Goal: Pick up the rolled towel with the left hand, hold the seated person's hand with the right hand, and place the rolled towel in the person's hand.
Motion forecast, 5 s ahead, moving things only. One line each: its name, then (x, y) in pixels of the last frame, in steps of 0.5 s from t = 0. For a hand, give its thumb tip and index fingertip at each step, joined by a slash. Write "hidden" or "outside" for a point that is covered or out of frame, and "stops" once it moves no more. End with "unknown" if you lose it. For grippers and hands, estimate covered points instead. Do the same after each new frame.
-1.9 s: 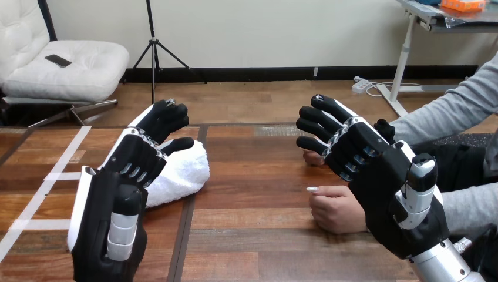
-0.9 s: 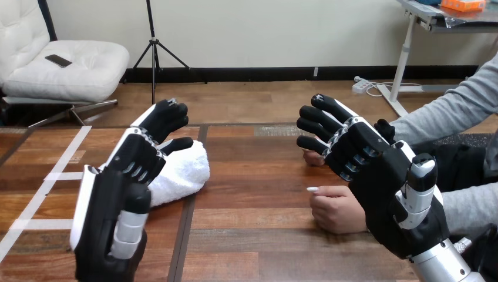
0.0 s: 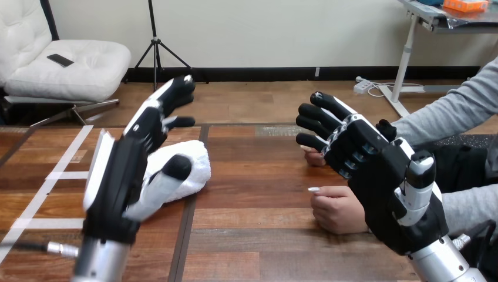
left robot hand: (184, 160)/(189, 79) (199, 140)/(191, 64) (214, 120)/(193, 50) (225, 110)/(195, 47) (231, 115)/(198, 63) (237, 123)/(202, 78) (237, 136)/(200, 93) (230, 148)/(194, 103) (222, 157)/(188, 108) (216, 165)/(185, 114) (211, 174)/(182, 121)
right robot hand: (423, 157)/(314, 97) (420, 154)/(312, 95) (417, 152)/(310, 94) (415, 150)/(309, 93) (414, 151)/(308, 94) (414, 152)/(307, 96) (412, 153)/(306, 98) (413, 152)/(306, 99) (416, 149)/(305, 93) (416, 147)/(306, 91) (416, 146)/(307, 89)

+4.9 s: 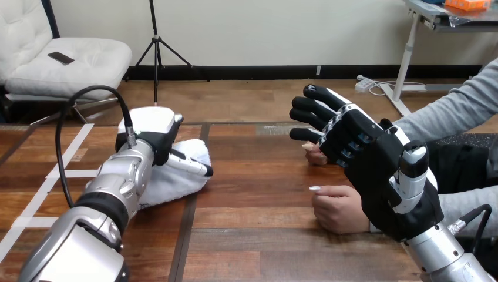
white rolled towel: (156, 176) (156, 176) (156, 176) (156, 176) (156, 176) (155, 176) (154, 176) (152, 177) (149, 178) (142, 187) (139, 189)
left robot hand: (211, 172)/(182, 119) (210, 180)/(182, 129) (210, 186)/(182, 137) (212, 187)/(181, 140) (212, 187)/(182, 139) (211, 187)/(183, 138) (207, 187)/(183, 139) (197, 191)/(181, 142) (186, 196)/(180, 146) (178, 204)/(174, 152) (177, 205)/(172, 154)
right robot hand: (416, 146)/(307, 90) (417, 146)/(307, 89) (417, 146)/(307, 88) (419, 146)/(309, 87) (420, 146)/(310, 87) (422, 146)/(312, 86) (426, 146)/(316, 84) (429, 145)/(316, 82) (432, 144)/(317, 79) (435, 143)/(320, 77) (438, 142)/(322, 75)

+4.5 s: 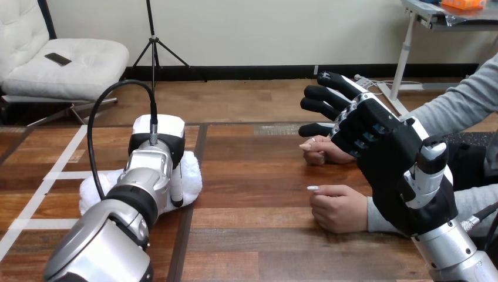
white rolled towel: (142, 187) (139, 189) (138, 189) (140, 190) (144, 191) (149, 190) (155, 188) (158, 184) (170, 179) (183, 171) (191, 175)
left robot hand: (178, 204)/(174, 152) (177, 205)/(172, 154) (177, 205)/(170, 154) (180, 202)/(170, 152) (184, 200)/(171, 150) (188, 197)/(175, 147) (193, 193)/(181, 143) (196, 187)/(184, 139) (207, 174)/(189, 127) (219, 160)/(195, 114) (226, 163)/(200, 116)

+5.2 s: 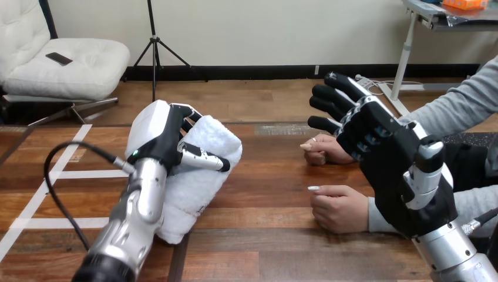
white rolled towel: (194, 178) (187, 185) (180, 192) (173, 199) (163, 187) (158, 162) (160, 144) (161, 142) stops
left robot hand: (228, 166)/(202, 118) (220, 170)/(188, 122) (212, 174)/(175, 126) (204, 178)/(161, 130) (192, 167)/(144, 118) (187, 148)/(128, 96) (190, 133)/(126, 77) (191, 131)/(127, 75) (192, 131)/(128, 74) stops
right robot hand: (432, 143)/(327, 78) (409, 155)/(323, 103) (387, 167)/(320, 128) (364, 180)/(316, 153) (358, 171)/(324, 149) (355, 155)/(330, 136) (351, 147)/(333, 128) (349, 151)/(336, 135) (347, 161)/(340, 142) (341, 188)/(344, 146) (345, 212)/(348, 157)

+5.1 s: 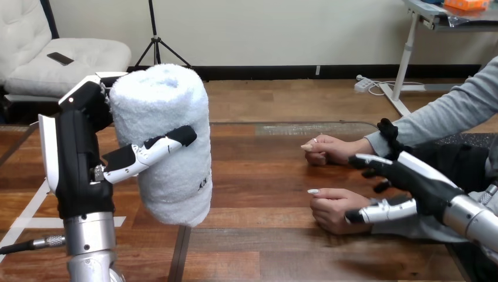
white rolled towel: (164, 144) (164, 145) (163, 145) (158, 144) (157, 144) (157, 145) (157, 145) (157, 144) (156, 144) (154, 144) (152, 143)
left robot hand: (195, 134)/(132, 75) (194, 135)/(132, 76) (193, 135)/(130, 76) (188, 134)/(124, 76) (185, 133)/(121, 77) (185, 134)/(121, 77) (185, 134)/(121, 77) (185, 133)/(121, 77) (183, 133)/(119, 77) (181, 133)/(117, 77) (179, 133)/(115, 77)
right robot hand: (346, 217)/(349, 160) (347, 225)/(348, 167) (350, 230)/(348, 171) (355, 234)/(349, 175) (361, 237)/(350, 180) (365, 239)/(352, 183) (367, 241)/(355, 186) (368, 240)/(358, 187) (368, 239)/(361, 187) (366, 234)/(362, 184) (364, 228)/(361, 179)
human hand (nearer the camera) on the left: (308, 191)/(315, 204) (308, 190)/(315, 204) (308, 190)/(315, 203) (309, 190)/(316, 203) (306, 191)/(314, 204) (302, 192)/(311, 205) (298, 195)/(308, 206) (293, 198)/(304, 208) (290, 199)/(301, 208) (287, 199)/(298, 207) (284, 198)/(296, 207)

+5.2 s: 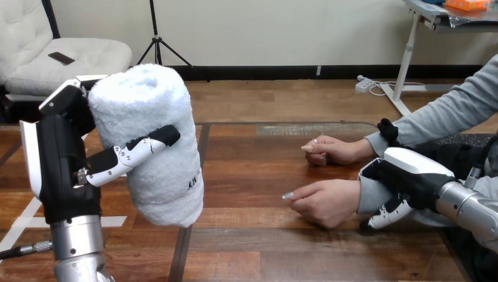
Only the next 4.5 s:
white rolled towel: (151, 143) (151, 143) (152, 143) (152, 144) (153, 146) (161, 151) (182, 155) (205, 155) (220, 155) (230, 156)
left robot hand: (178, 133)/(114, 77) (179, 133)/(114, 77) (179, 133)/(114, 77) (179, 134)/(114, 78) (180, 136)/(115, 79) (186, 139)/(124, 85) (205, 140)/(147, 90) (227, 139)/(175, 91) (241, 137)/(191, 91) (251, 136)/(204, 93)
right robot hand: (363, 226)/(361, 178) (358, 216)/(360, 172) (354, 206)/(360, 167) (351, 201)/(360, 163) (348, 196)/(360, 159) (347, 196)/(360, 158) (347, 196)/(359, 159) (346, 198)/(358, 159) stops
human hand (nearer the camera) on the left: (283, 197)/(295, 206) (282, 184)/(292, 196) (282, 171)/(289, 185) (282, 162)/(288, 178) (282, 155)/(286, 170) (282, 155)/(277, 169) (281, 156)/(266, 175) (279, 159)/(264, 183) (279, 159)/(268, 190) (280, 156)/(268, 191)

